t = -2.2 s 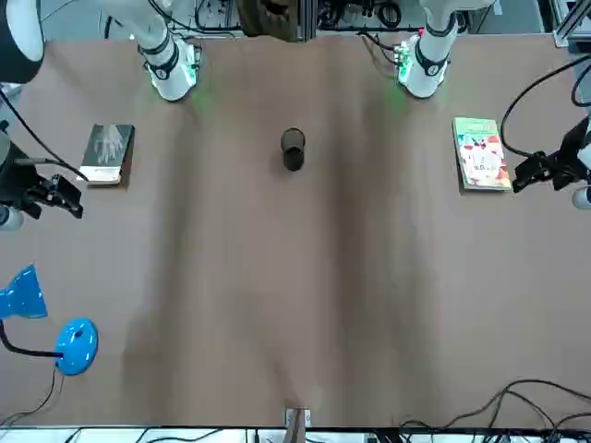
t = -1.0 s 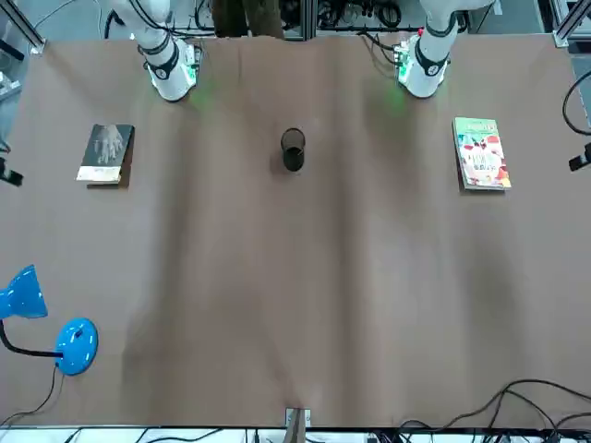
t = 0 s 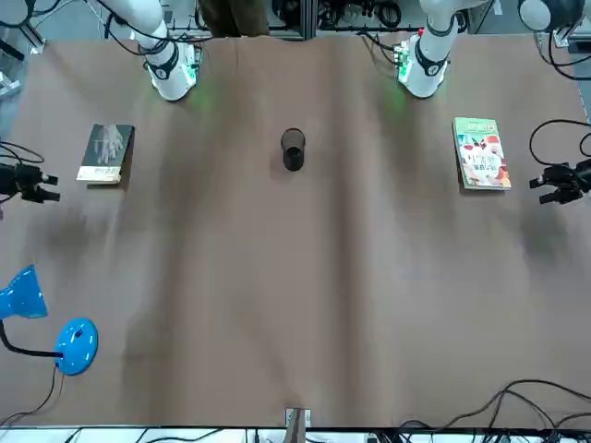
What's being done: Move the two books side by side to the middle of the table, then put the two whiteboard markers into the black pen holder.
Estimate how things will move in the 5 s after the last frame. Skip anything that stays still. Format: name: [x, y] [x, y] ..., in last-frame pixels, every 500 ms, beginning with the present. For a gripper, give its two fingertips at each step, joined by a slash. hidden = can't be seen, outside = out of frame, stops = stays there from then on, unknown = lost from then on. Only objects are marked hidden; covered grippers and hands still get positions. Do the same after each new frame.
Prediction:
dark book with a hand on its cover: [106, 154] [106, 154] [106, 154] [106, 154] [104, 153] [81, 133] [45, 90] [55, 88] [117, 150] [194, 224] [236, 251]
colorful green and pink book: [481, 153] [481, 153] [481, 153] [480, 152] [479, 151] [482, 153] [483, 158] [466, 183] [418, 217] [362, 244] [321, 254]
left gripper: [60, 197]/[58, 181] [79, 198]/[76, 180] [87, 191]/[82, 173] [88, 186]/[88, 169] [86, 181]/[94, 167] [58, 165]/[69, 148] [15, 127]/[26, 111] [24, 126]/[34, 114] [91, 186]/[101, 179] [172, 254]/[178, 251] [218, 277]/[225, 274]
right gripper: [539, 200]/[530, 184] [524, 191]/[518, 174] [514, 185]/[508, 168] [508, 184]/[500, 169] [504, 181]/[497, 172] [511, 178]/[503, 172] [517, 183]/[508, 176] [500, 213]/[491, 206] [449, 251]/[441, 246] [390, 278]/[382, 274] [345, 286]/[338, 284]

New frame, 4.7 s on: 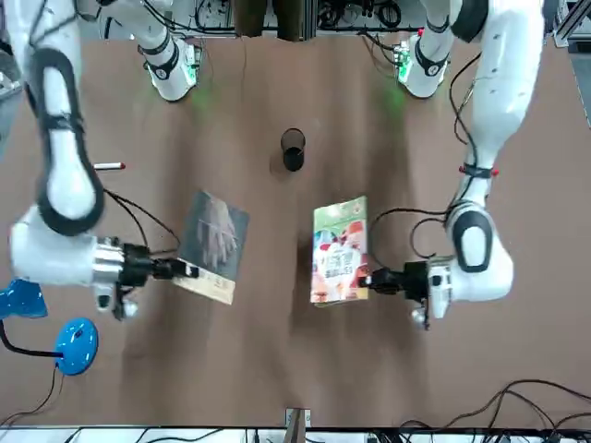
dark book with a hand on its cover: [211, 246] [252, 254] [264, 264] stops
colorful green and pink book: [340, 251] [308, 256] [312, 260] stops
left gripper: [191, 274]/[199, 271] [235, 279]/[242, 276] [248, 285]/[254, 283] [250, 288]/[255, 286] [242, 287]/[247, 285] [196, 269]/[199, 264] [105, 220]/[120, 207] [42, 180]/[65, 159] [51, 187]/[70, 160] [74, 201]/[87, 171] [84, 189]/[92, 159]
right gripper: [366, 284]/[359, 281] [331, 288]/[324, 285] [335, 291]/[329, 289] [334, 290]/[327, 285] [339, 289]/[331, 281] [373, 291]/[359, 277] [423, 262]/[407, 252] [481, 207]/[463, 198] [502, 192]/[485, 168] [495, 205]/[483, 168] [499, 194]/[490, 163]

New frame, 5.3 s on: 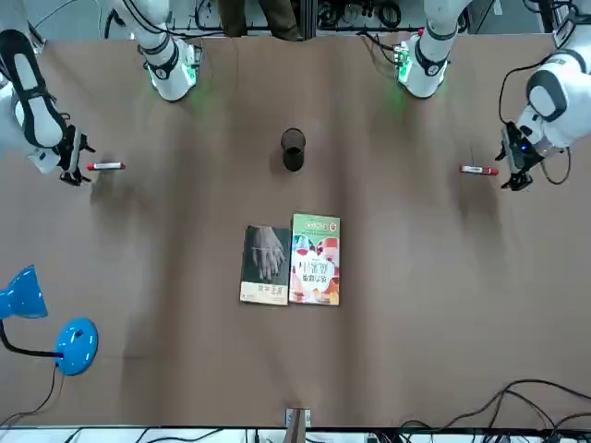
white marker with red cap: [106, 166] [106, 165] [106, 163] [104, 163] [88, 157] [56, 146] [55, 150] [99, 176] [144, 203] [168, 220] [179, 230]
white marker with red cap: [479, 170] [479, 170] [480, 168] [480, 169] [473, 176] [456, 180] [433, 176] [400, 161] [367, 145] [342, 145] [322, 155]
left gripper: [90, 181]/[95, 151] [93, 174]/[97, 152] [95, 169]/[98, 156] [94, 167]/[96, 159] [77, 162]/[79, 154] [42, 152]/[43, 142] [38, 155]/[40, 145] [82, 179]/[84, 169] [126, 202]/[129, 193] [151, 218]/[154, 209] [163, 228]/[165, 220]
right gripper: [501, 187]/[495, 160] [490, 188]/[487, 164] [485, 186]/[483, 165] [486, 181]/[484, 166] [479, 180]/[478, 172] [462, 184]/[460, 176] [439, 180]/[437, 173] [407, 164]/[404, 157] [375, 148]/[371, 141] [349, 148]/[345, 140] [327, 158]/[325, 150]

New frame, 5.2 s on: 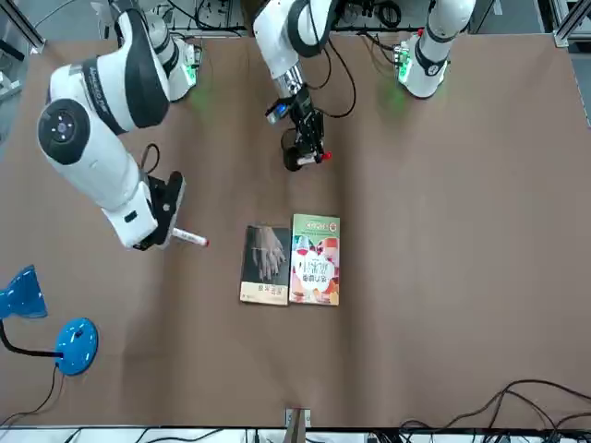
white marker with red cap: [183, 234] [191, 241] [192, 242] [192, 242] [192, 242] [206, 226] [222, 193] [250, 143] [265, 136] [275, 131] [278, 131]
white marker with red cap: [314, 159] [308, 149] [307, 143] [304, 142] [295, 149] stops
left gripper: [167, 233]/[170, 224] [175, 239]/[178, 230] [176, 240]/[179, 232] [176, 240]/[179, 232] [176, 240]/[179, 232] [191, 224]/[195, 216] [207, 188]/[212, 182] [235, 136]/[242, 131] [254, 126]/[260, 122] [266, 121]/[273, 116] [270, 120]/[276, 115]
right gripper: [319, 162]/[317, 153] [312, 152]/[311, 145] [312, 146]/[309, 138] [309, 141]/[305, 136] [315, 125]/[290, 136] [340, 165]/[330, 159] [402, 173]/[396, 171] [466, 177]/[459, 172] [474, 165]/[470, 154] [483, 162]/[480, 149] [492, 171]/[489, 160]

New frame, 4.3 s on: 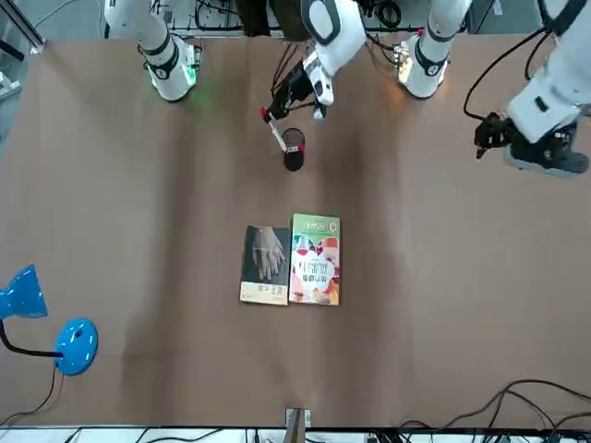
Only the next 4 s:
white marker with red cap: [274, 131] [277, 131] [280, 130] [283, 132] [286, 140] [289, 149] stops
left gripper: [265, 121]/[272, 116] [268, 120]/[275, 116] [272, 120]/[278, 115] [275, 120]/[281, 114] [276, 124]/[281, 111] [278, 127]/[281, 109] [248, 126]/[253, 120] [150, 195]/[146, 180] [127, 214]/[131, 204]
right gripper: [479, 158]/[477, 144] [488, 167]/[485, 156] [497, 177]/[494, 167] [505, 185]/[502, 176] [510, 186]/[507, 177] [514, 186]/[512, 178] [522, 186]/[519, 178] stops

